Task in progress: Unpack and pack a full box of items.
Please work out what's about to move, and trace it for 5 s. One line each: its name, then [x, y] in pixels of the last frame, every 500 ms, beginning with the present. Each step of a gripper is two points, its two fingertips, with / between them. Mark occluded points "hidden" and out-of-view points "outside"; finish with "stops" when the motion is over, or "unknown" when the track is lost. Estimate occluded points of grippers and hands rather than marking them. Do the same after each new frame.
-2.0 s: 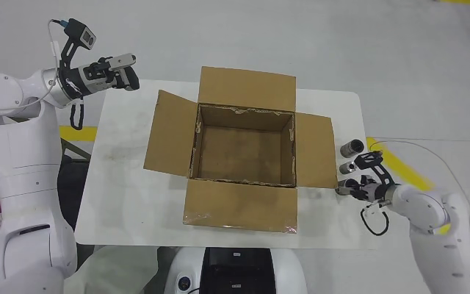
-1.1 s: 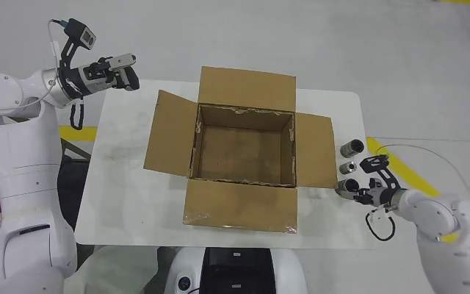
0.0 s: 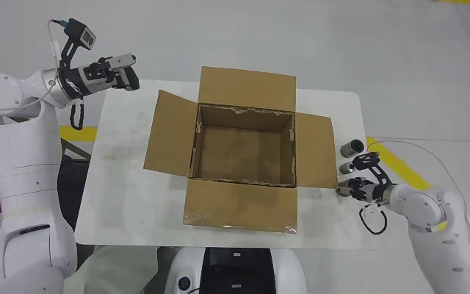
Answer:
large dark metal sleeve: [348, 187] [358, 182] [369, 162] [339, 146] [305, 141] [269, 144] [248, 145] [237, 144] [226, 143] [223, 146] [224, 147]
robot's right gripper: [340, 188]/[354, 184] [348, 184]/[364, 179] [358, 165]/[376, 159] [336, 149]/[353, 139] [287, 143]/[301, 128] [255, 151]/[268, 134] [236, 154]/[247, 138] [220, 149]/[230, 134] [216, 148]/[226, 134] [215, 149]/[226, 137] [213, 151]/[227, 138]

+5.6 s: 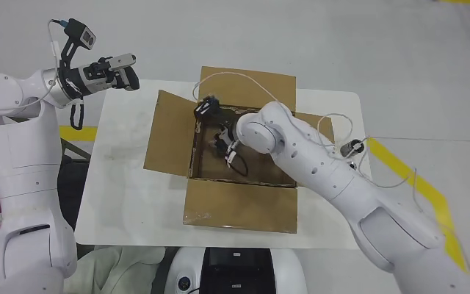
robot's right gripper: [208, 146]/[224, 128] [218, 146]/[237, 124] [252, 151]/[274, 126] [308, 152]/[334, 136] [335, 156]/[364, 148] [342, 162]/[368, 160] [338, 164]/[363, 165] [334, 164]/[364, 168] [337, 164]/[355, 167] [341, 166]/[350, 167] [344, 165]/[352, 166]

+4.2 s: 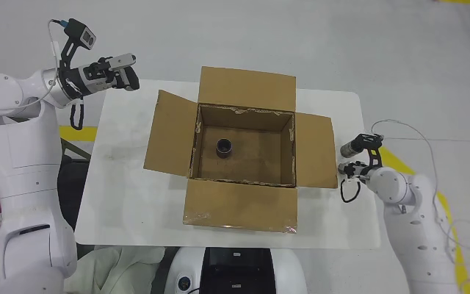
small silver metal cylinder: [347, 168] [345, 168] [352, 163] [359, 155] [333, 144] [288, 139] [256, 144] [245, 147] [243, 150] stops
robot's right gripper: [337, 165]/[354, 168] [340, 166]/[347, 167] [348, 163]/[357, 164] [356, 155]/[365, 155] [339, 137]/[349, 135] [278, 140]/[287, 133] [248, 141]/[255, 135] [240, 145]/[247, 139] [238, 150]/[244, 145] [236, 154]/[245, 146] [231, 153]/[246, 141]

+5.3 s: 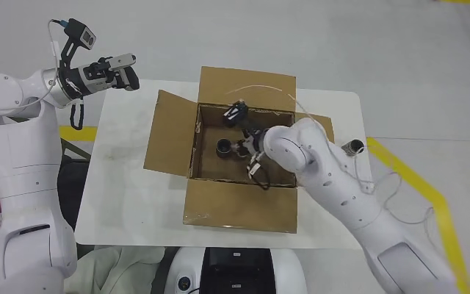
robot's right gripper: [230, 149]/[246, 135] [243, 152]/[262, 132] [284, 140]/[307, 125] [307, 140]/[335, 127] [308, 140]/[334, 127] [338, 141]/[372, 135] [346, 144]/[374, 145] [341, 147]/[372, 150] [340, 144]/[372, 147] [339, 144]/[369, 147] [345, 143]/[360, 144]

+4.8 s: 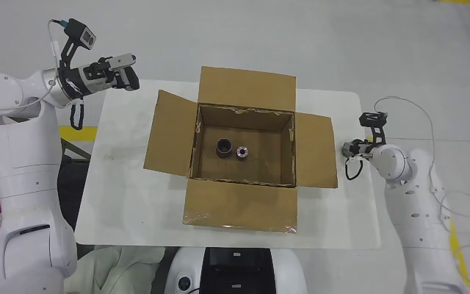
large dark metal sleeve: [353, 148] [347, 137] [341, 126] [330, 120] [304, 130] [277, 141] [266, 147] [264, 149] stops
robot's right gripper: [346, 144]/[360, 145] [348, 139]/[363, 140] [351, 122]/[370, 122] [317, 119]/[336, 112] [279, 137]/[294, 127] [260, 142]/[272, 129] [255, 145]/[266, 133] [254, 148]/[266, 138] [250, 152]/[266, 139] [241, 156]/[268, 131] [236, 167]/[258, 140]

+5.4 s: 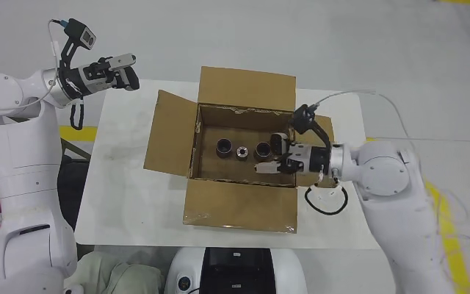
cardboard box flap: [316, 151] [316, 151] [316, 151] [316, 151] [316, 151] [316, 151] [316, 150] [318, 148] [307, 143] [289, 143] [278, 146]
robot's right gripper: [256, 170]/[270, 142] [292, 160]/[298, 139] [297, 160]/[303, 141] [313, 144]/[316, 141] [350, 126]/[335, 142] [353, 125]/[340, 146] [336, 134]/[324, 153] [355, 135]/[330, 151] [351, 136]/[316, 149] [301, 149]/[286, 157] [268, 162]/[273, 164]

